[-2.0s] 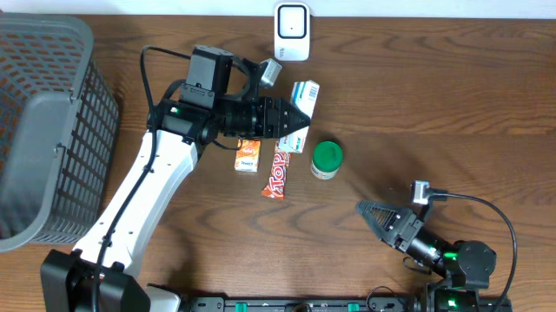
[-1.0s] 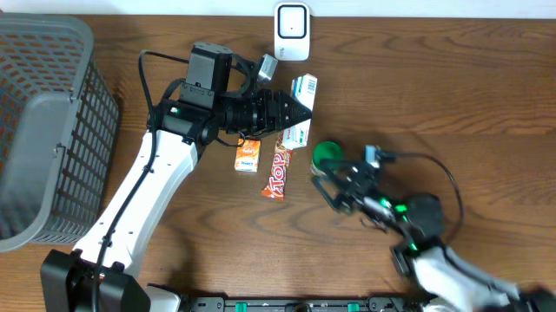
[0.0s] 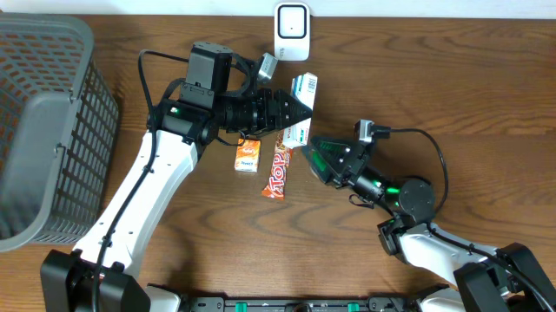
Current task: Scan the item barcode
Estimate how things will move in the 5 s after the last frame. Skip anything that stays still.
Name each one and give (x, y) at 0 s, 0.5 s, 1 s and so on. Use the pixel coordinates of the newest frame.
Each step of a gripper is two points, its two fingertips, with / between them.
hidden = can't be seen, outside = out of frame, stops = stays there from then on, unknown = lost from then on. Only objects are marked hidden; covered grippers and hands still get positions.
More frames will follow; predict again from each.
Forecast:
white medicine box: (300, 110) (300, 110) (298, 108) (300, 105) (303, 100) (304, 98) stops
robot's left gripper: (297, 117)/(311, 113) (297, 117)/(311, 112) (296, 117)/(310, 112) (298, 112)/(311, 108) (302, 109)/(316, 103) (305, 108)/(320, 102) (305, 106)/(320, 99) (304, 105)/(319, 98) (309, 108)/(324, 101) stops
robot's right gripper: (312, 141)/(302, 150) (307, 139)/(298, 149) (327, 138)/(324, 147) (335, 144)/(328, 151) (317, 133)/(307, 150) (330, 116)/(314, 135) (323, 117)/(304, 138) (327, 115)/(306, 134) (322, 118)/(303, 136) (319, 115)/(306, 128) (316, 117)/(308, 126)

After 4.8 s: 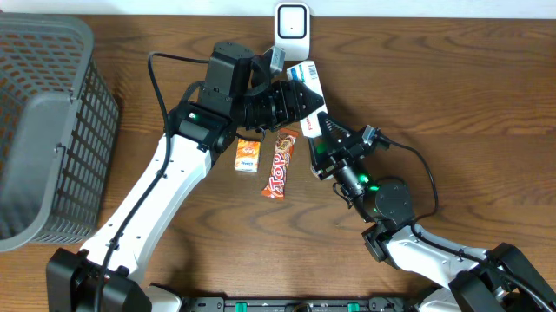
white medicine box: (308, 99) (308, 99) (313, 101) (319, 103) (321, 98) (321, 88) hidden hidden hidden (300, 39) hidden
robot's left gripper: (307, 107)/(323, 100) (305, 96)/(327, 87) (291, 80)/(316, 72) (247, 87)/(273, 80) (210, 114)/(248, 108) (196, 123)/(236, 116) (195, 123)/(236, 116) (195, 123)/(236, 116) (185, 118)/(227, 111) (143, 126)/(189, 120) (140, 130)/(186, 124)
robot's right gripper: (318, 116)/(308, 125) (315, 118)/(310, 124) (323, 118)/(323, 120) (337, 118)/(339, 117) (331, 129)/(337, 127) (341, 73)/(356, 69) (332, 31)/(348, 23) (331, 26)/(341, 15) (317, 33)/(325, 21) (306, 47)/(310, 35) (349, 13)/(356, 2)

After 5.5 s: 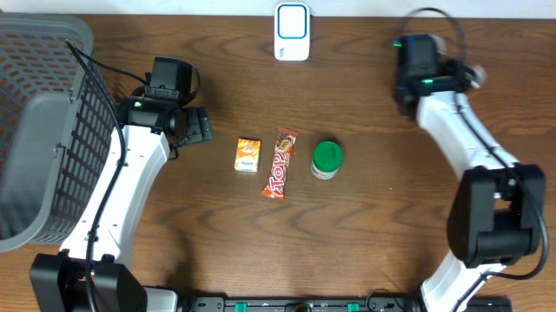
robot's left gripper: (150, 135)/(195, 127) (152, 136)/(197, 128) (152, 135)/(197, 128) (139, 87)/(188, 79) (97, 127)/(155, 112) (94, 152)/(150, 133) (94, 160)/(151, 142) stops
robot's right gripper: (458, 81)/(471, 73) (550, 146)/outside outside outside (450, 87)/(490, 113) (342, 98)/(374, 128) (309, 128)/(335, 160) (307, 130)/(334, 161) (314, 132)/(345, 164) (314, 138)/(343, 168) (309, 150)/(333, 174)

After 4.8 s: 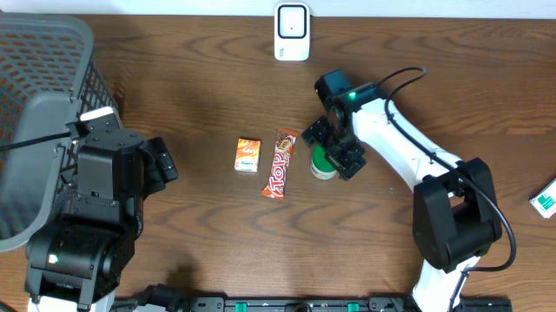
white jar with green lid: (327, 160) (325, 160) (334, 159) (347, 153) (347, 153) (346, 153) (346, 153) (347, 157) (336, 143) (314, 154) (313, 154)
robot's right gripper: (311, 147)/(339, 176) (312, 154)/(330, 171) (324, 160)/(350, 163) (326, 157)/(355, 146) (320, 154)/(365, 156) (327, 142)/(357, 170) (336, 145)/(353, 166) (336, 155)/(357, 168) (325, 149)/(349, 144) (302, 168)/(330, 153) (296, 160)/(337, 153)

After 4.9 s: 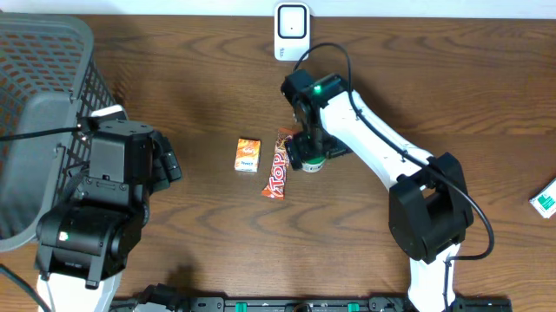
white jar with green lid: (313, 154) (312, 154) (312, 154) (312, 154) (315, 158) (316, 161) (314, 164) (309, 166) (309, 166) (315, 157) (312, 124)
robot's right gripper: (300, 166)/(340, 154) (294, 157)/(334, 162) (296, 154)/(330, 163) (296, 157)/(324, 164) (301, 163)/(326, 167) (300, 166)/(331, 169) (298, 171)/(332, 170) (296, 172)/(322, 169) (296, 172)/(321, 168) (300, 161)/(328, 162) (285, 158)/(312, 164)

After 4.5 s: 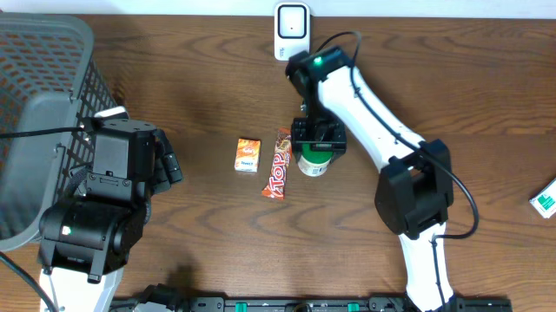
white jar with green lid: (315, 157) (312, 124) (308, 92) (304, 59) hidden hidden hidden (440, 93) (511, 133) (523, 156) (520, 162)
robot's right gripper: (300, 161)/(328, 162) (285, 158)/(312, 164) (277, 135)/(302, 139) (275, 49)/(300, 47) (277, 20)/(303, 19) (282, 19)/(307, 17) (302, 39)/(328, 33) (437, 86)/(467, 95) (501, 126)/(521, 146) (521, 146)/(538, 168) (525, 146)/(541, 168)

